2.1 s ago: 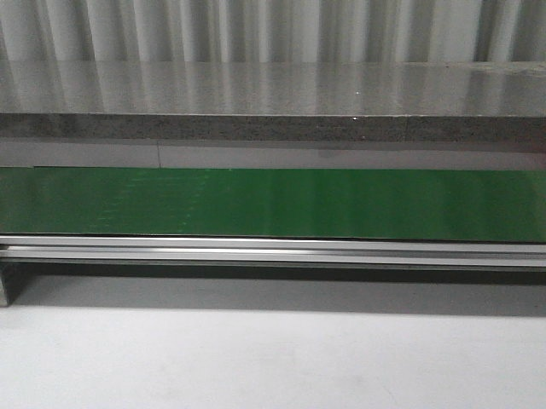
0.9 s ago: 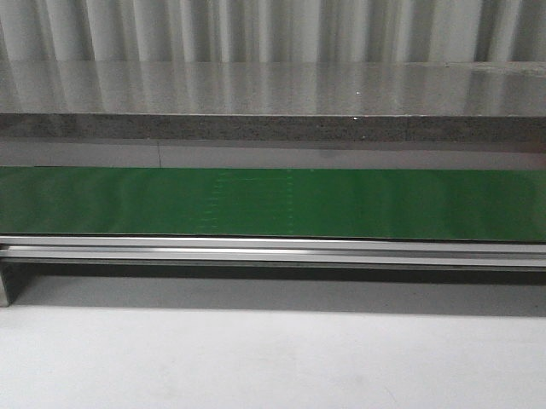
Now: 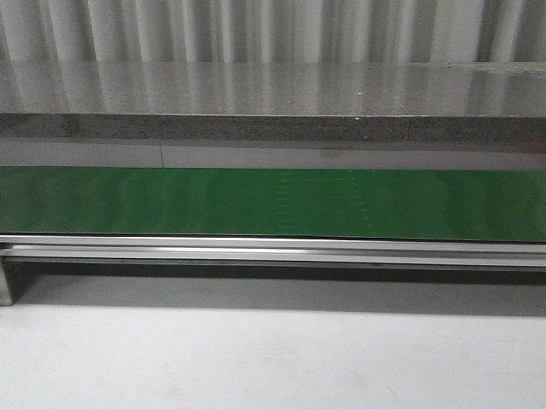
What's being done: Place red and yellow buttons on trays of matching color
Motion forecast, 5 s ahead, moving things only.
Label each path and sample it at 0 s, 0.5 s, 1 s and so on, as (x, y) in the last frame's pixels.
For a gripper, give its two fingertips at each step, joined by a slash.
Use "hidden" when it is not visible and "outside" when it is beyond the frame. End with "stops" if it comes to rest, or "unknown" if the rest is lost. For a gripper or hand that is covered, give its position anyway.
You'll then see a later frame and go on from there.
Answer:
red mushroom push button: hidden hidden hidden hidden (11, 170) (48, 169) (86, 169) (128, 169) (171, 169) (214, 170) (255, 171)

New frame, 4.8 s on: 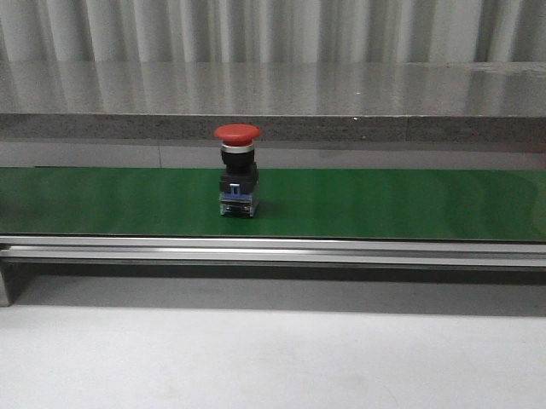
red mushroom push button: (238, 170) (281, 171) (323, 171) (370, 171) (415, 171) (456, 171) (490, 156) (544, 107) hidden hidden hidden
yellow mushroom push button: hidden (1, 183) (16, 165) (55, 165) (95, 165) (136, 165) (174, 166) (213, 166) (252, 167) (293, 167) (336, 167)
robot's right gripper: outside outside outside outside (544, 92)/outside (454, 151)/(520, 150) (454, 163)/(486, 162) outside outside outside outside

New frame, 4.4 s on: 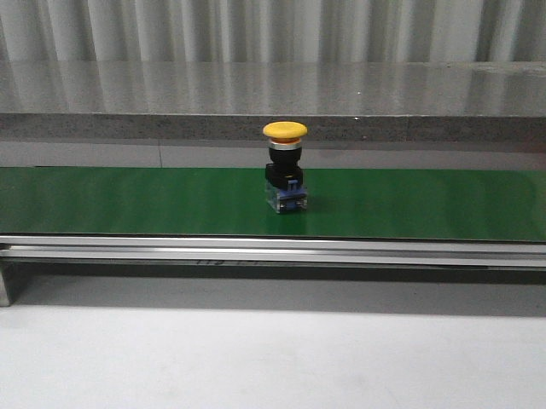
yellow mushroom push button: (285, 167) (327, 167) (370, 168) (412, 168) (456, 168) (499, 169) (532, 174) hidden hidden hidden hidden

